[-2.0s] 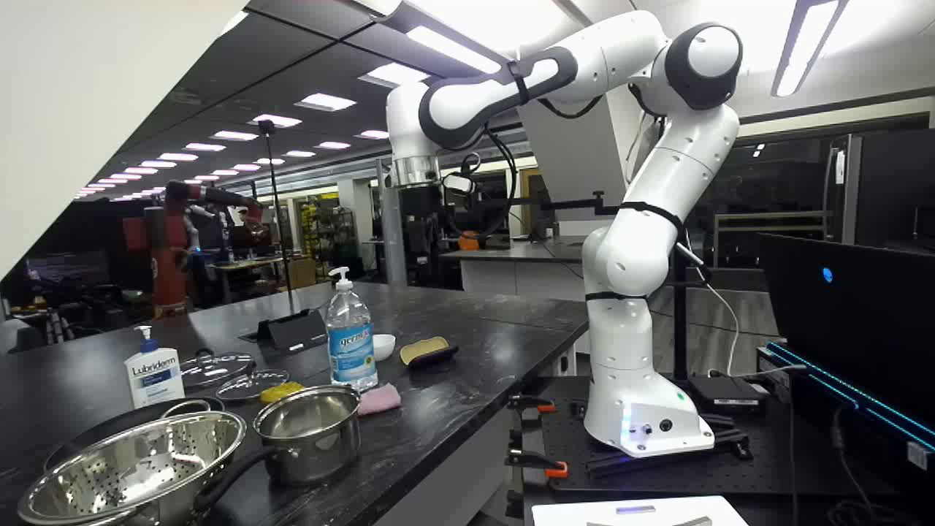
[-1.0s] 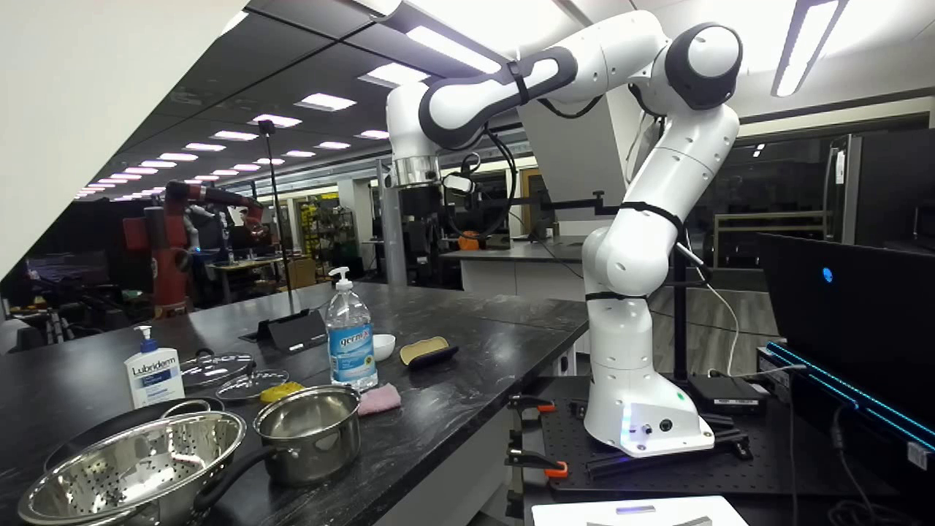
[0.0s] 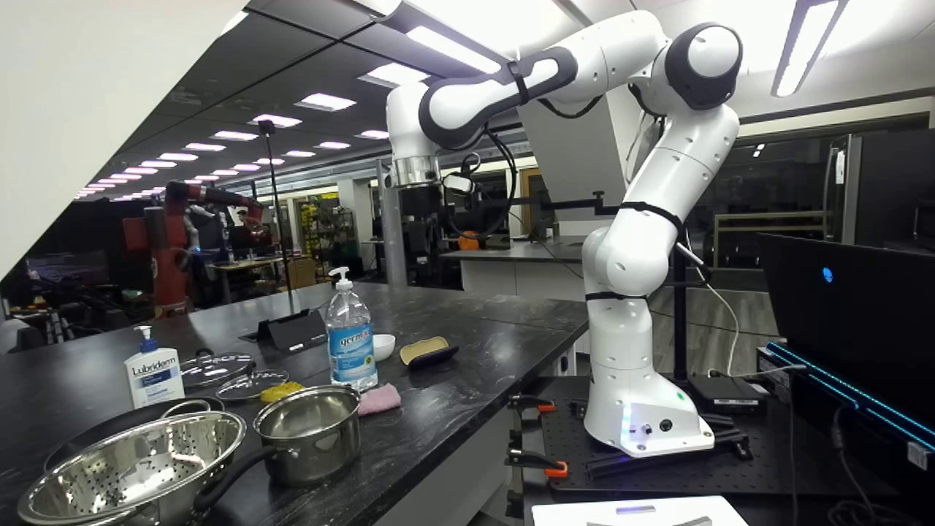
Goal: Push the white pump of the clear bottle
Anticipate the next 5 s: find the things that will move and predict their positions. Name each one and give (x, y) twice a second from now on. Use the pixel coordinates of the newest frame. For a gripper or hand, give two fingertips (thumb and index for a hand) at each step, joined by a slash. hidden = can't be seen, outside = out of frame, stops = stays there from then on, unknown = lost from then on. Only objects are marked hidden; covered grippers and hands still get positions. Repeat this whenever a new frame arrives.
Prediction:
gripper: (433, 267)/(425, 275) (433, 267)/(425, 275) (433, 267)/(425, 275) (433, 267)/(425, 275) (433, 267)/(425, 275) (427, 267)/(418, 274) (412, 266)/(399, 273) (395, 260)/(380, 266) (379, 258)/(368, 263) (369, 259)/(367, 259) (367, 254)/(366, 254)

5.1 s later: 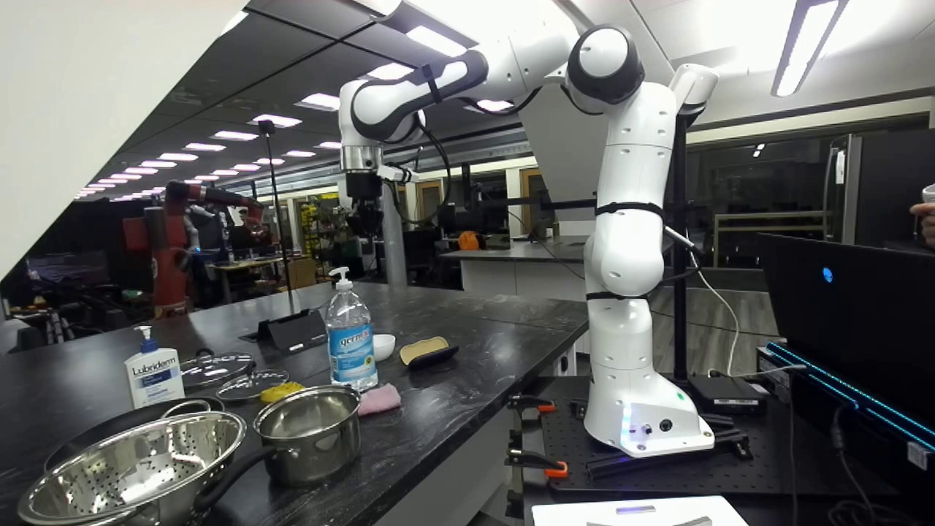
human hand: (931, 200)/(912, 210) (921, 198)/(897, 209) (905, 203)/(875, 217) (895, 206)/(865, 219) (890, 210)/(859, 223) (885, 214)/(854, 227) (883, 217)/(852, 230) (883, 219)/(854, 233) (882, 222)/(855, 237) (882, 227)/(852, 241) (882, 231)/(850, 245)
gripper: (367, 254)/(366, 254) (364, 253)/(364, 253) (356, 253)/(356, 254) (350, 255)/(350, 255) (346, 256)/(346, 256) (346, 258)/(346, 258) (345, 260)/(345, 260) (342, 261)/(342, 261) stops

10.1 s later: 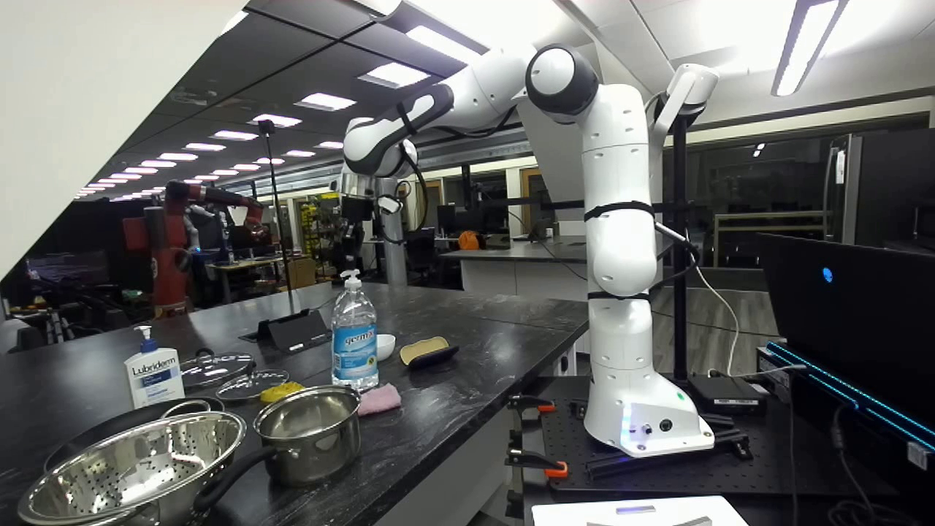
gripper: (350, 269)/(350, 269) (346, 268)/(346, 268) (334, 264)/(334, 264) (331, 257)/(331, 257) (342, 250)/(342, 250) (361, 244)/(358, 248) (389, 255)/(379, 264) (411, 272)/(392, 283) (425, 279)/(402, 292) stops

